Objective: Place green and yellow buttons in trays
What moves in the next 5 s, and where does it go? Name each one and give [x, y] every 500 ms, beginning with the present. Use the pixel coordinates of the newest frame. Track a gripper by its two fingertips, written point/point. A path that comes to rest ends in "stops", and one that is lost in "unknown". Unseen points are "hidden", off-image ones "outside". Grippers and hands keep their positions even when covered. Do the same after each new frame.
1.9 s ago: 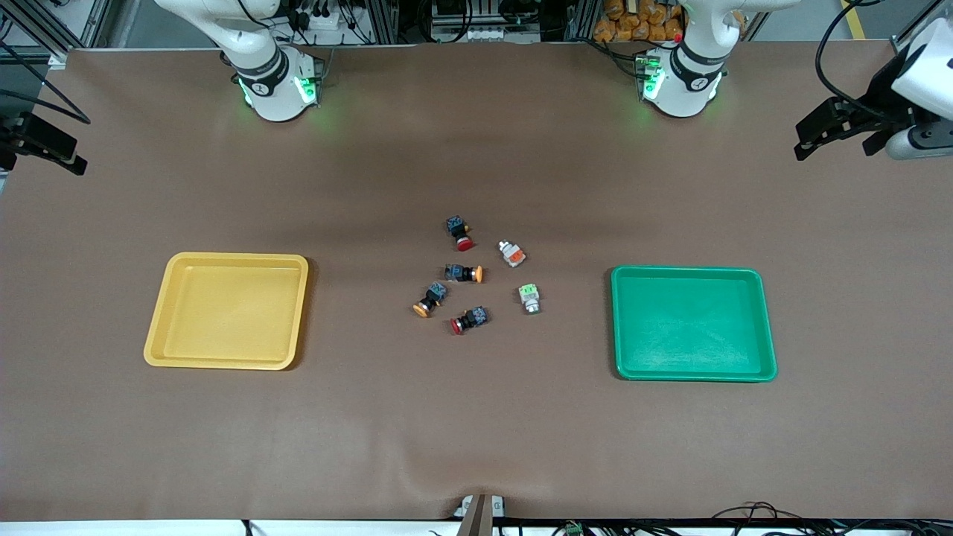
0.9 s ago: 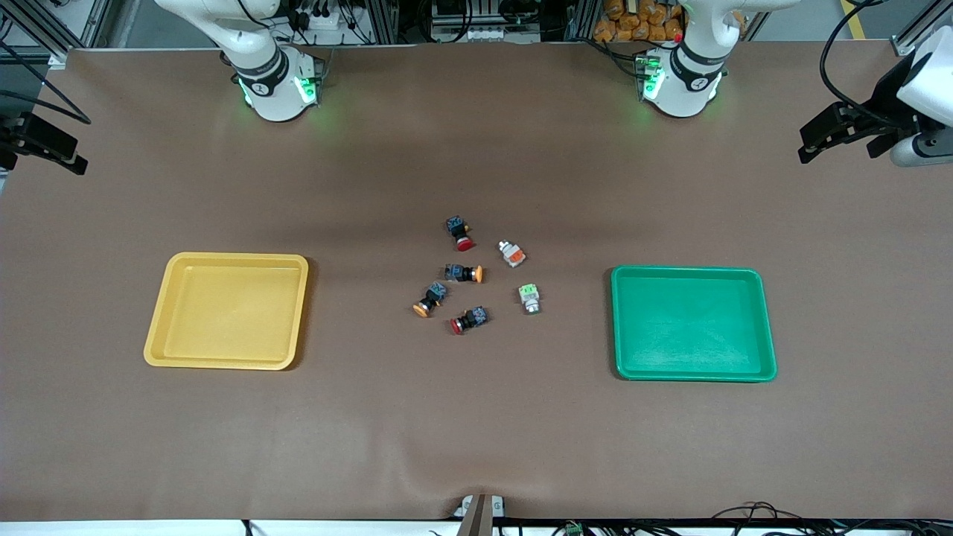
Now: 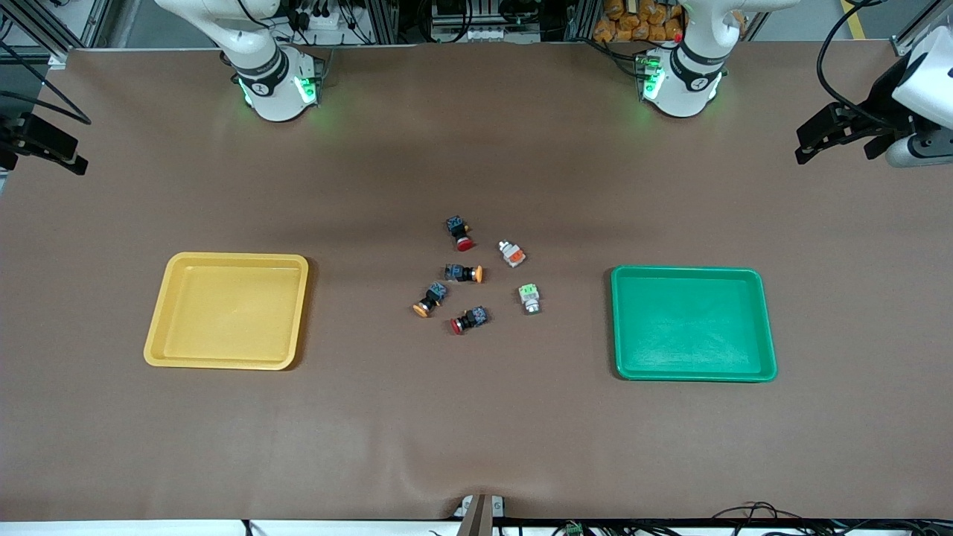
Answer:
white button with green top: [529, 298] [529, 298] [529, 298] [529, 298] [529, 298] hidden hidden hidden [670, 318] [728, 329] [730, 341]
robot's left gripper: [799, 162]/[862, 157] [728, 214]/[784, 204] [602, 267]/[647, 252] [534, 276]/[574, 260] [520, 292]/[556, 278] [518, 298]/[547, 286] [524, 301]/[539, 294] [578, 316]/[594, 309] [669, 320]/[687, 313] [725, 326]/[743, 321] [722, 341]/[740, 337]
robot's right gripper: [19, 165]/[84, 169] [20, 165]/[85, 170] [20, 166]/[84, 171] [18, 174]/[80, 180] [49, 210]/[104, 218] [45, 224]/[94, 235] [76, 234]/[118, 250] [183, 265]/[218, 292] [285, 283]/[318, 310] [361, 290]/[389, 320] [403, 284]/[429, 313]

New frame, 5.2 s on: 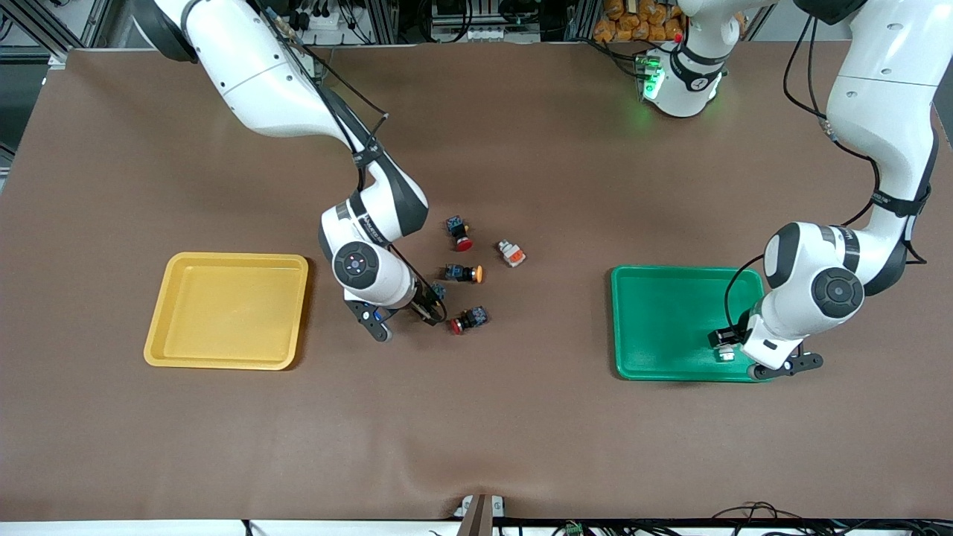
white button with orange block: [511, 253] [511, 253] [511, 253] [511, 253] [511, 253] [510, 254] [508, 257] [514, 261] [557, 277] [604, 288] [651, 300]
black button with yellow cap: [430, 299] [430, 301] [396, 298] [300, 288] [224, 282] [216, 294] [209, 295] [209, 295] [209, 295] hidden [209, 295]
robot's left gripper: [717, 345]/[746, 338] [672, 340]/[711, 329] [591, 308]/[628, 291] [532, 286]/[565, 265] [506, 279]/[536, 256] [501, 276]/[526, 251] [505, 268]/[517, 257] [511, 275]/[522, 264] [558, 293]/[571, 281] [603, 305]/[618, 295] [648, 317]/[664, 309]
robot's right gripper: [408, 285]/[433, 313] [422, 299]/[433, 312] [388, 299]/[397, 309] [289, 293]/[302, 301] [216, 290]/[230, 294] [208, 301]/[220, 305] [199, 302]/[224, 311] [158, 295]/[193, 309] [213, 289]/[244, 312] [327, 282]/[346, 319] [418, 268]/[430, 304]

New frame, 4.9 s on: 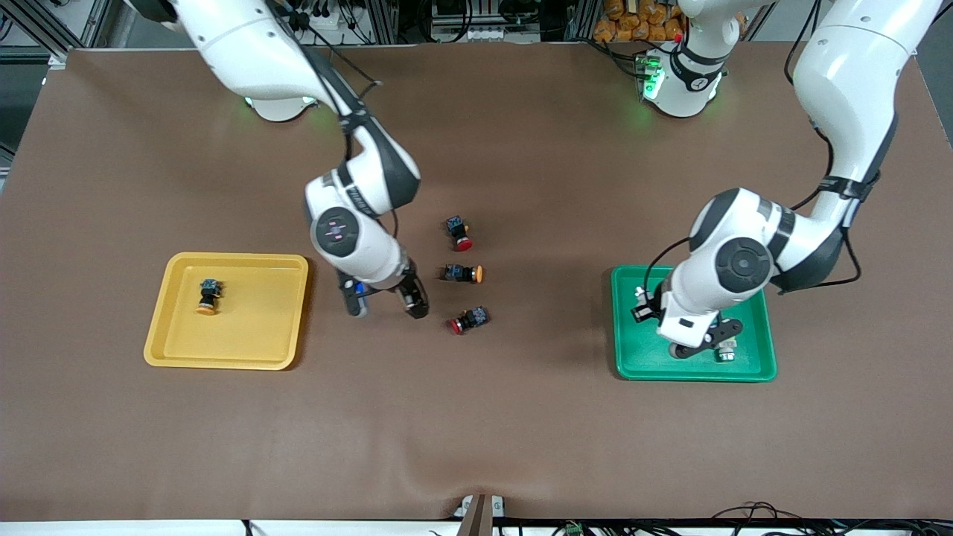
white button with orange block: [645, 299] [690, 307] [736, 316] [739, 316] [742, 317] [746, 320] [724, 323] [694, 328] [683, 337] stops
black button with yellow cap: [465, 274] [465, 274] [465, 274] [451, 280] [377, 305] [272, 301] [259, 305] stops
robot's left gripper: [643, 315]/[659, 308] [684, 323]/[702, 317] [729, 330]/[748, 326] [734, 331]/[752, 327] [736, 333]/[755, 329] [741, 337]/[760, 333] [725, 337]/[742, 332] [685, 338]/[710, 333] [705, 347]/[749, 340] [749, 309]/[805, 302] [800, 267]/[860, 256]
robot's right gripper: [411, 269]/[424, 306] [438, 260]/[450, 295] [454, 258]/[464, 286] [443, 281]/[448, 293] [369, 306]/[376, 318] [266, 301]/[277, 309] [248, 307]/[259, 312] [239, 305]/[266, 318] [188, 320]/[224, 338] [122, 291]/[165, 310] [61, 203]/[119, 219]

